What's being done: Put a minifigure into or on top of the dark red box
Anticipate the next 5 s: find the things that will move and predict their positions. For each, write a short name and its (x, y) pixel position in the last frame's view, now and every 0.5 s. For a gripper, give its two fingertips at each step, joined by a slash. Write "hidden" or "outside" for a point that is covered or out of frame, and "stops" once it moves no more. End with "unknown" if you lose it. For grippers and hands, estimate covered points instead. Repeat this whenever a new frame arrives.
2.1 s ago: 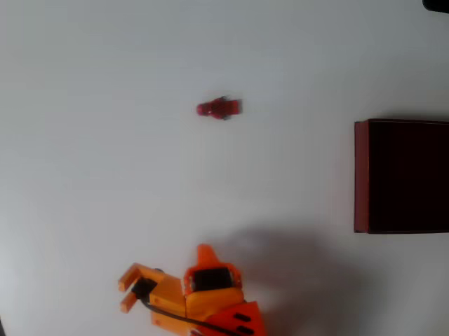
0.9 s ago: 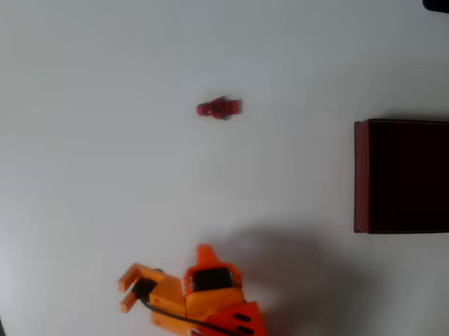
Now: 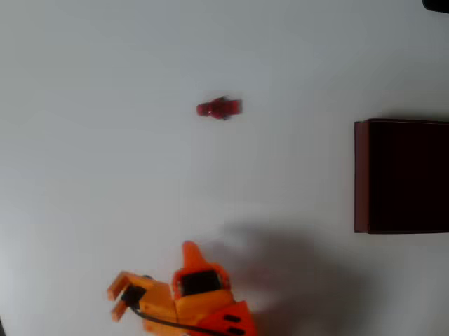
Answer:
gripper: (194, 252)/(193, 246) (184, 245)/(185, 227) (193, 238)/(195, 217) (192, 227)/(192, 200) (192, 209)/(194, 177) (189, 193)/(192, 162) (191, 169)/(194, 138) (185, 140)/(186, 111) (191, 123)/(191, 96) (206, 120)/(206, 94) (202, 121)/(202, 96)

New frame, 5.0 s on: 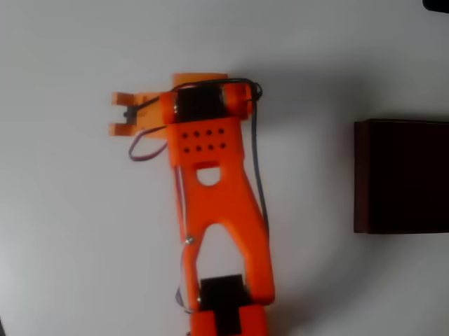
red minifigure: hidden hidden hidden hidden hidden hidden hidden (267, 114) (350, 179) (402, 219) (427, 195)
gripper: (202, 121)/(202, 96) (203, 123)/(203, 97) (204, 129)/(204, 104) (208, 126)/(208, 101) (208, 125)/(207, 104) (206, 123)/(206, 113) (207, 131)/(207, 124) (250, 140)/(251, 131) (327, 199)/(332, 192) (369, 210)/(377, 206) (396, 184)/(403, 180)

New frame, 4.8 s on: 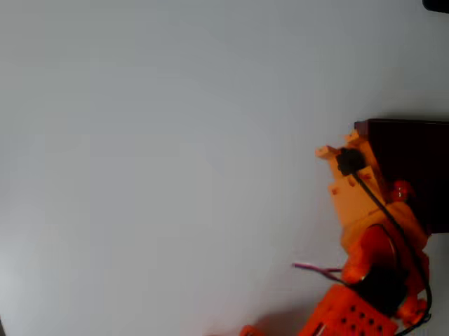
red minifigure: (417, 204) (443, 182) (445, 179) (422, 170) (412, 167) stops
gripper: (385, 194)/(392, 190) (408, 178)/(416, 175) (410, 178)/(424, 171) (393, 181)/(419, 166) (291, 199)/(308, 175) (221, 232)/(232, 205) (212, 236)/(215, 211) (218, 246)/(221, 234) (206, 249)/(205, 241) (201, 252)/(201, 249) (201, 252)/(201, 250)

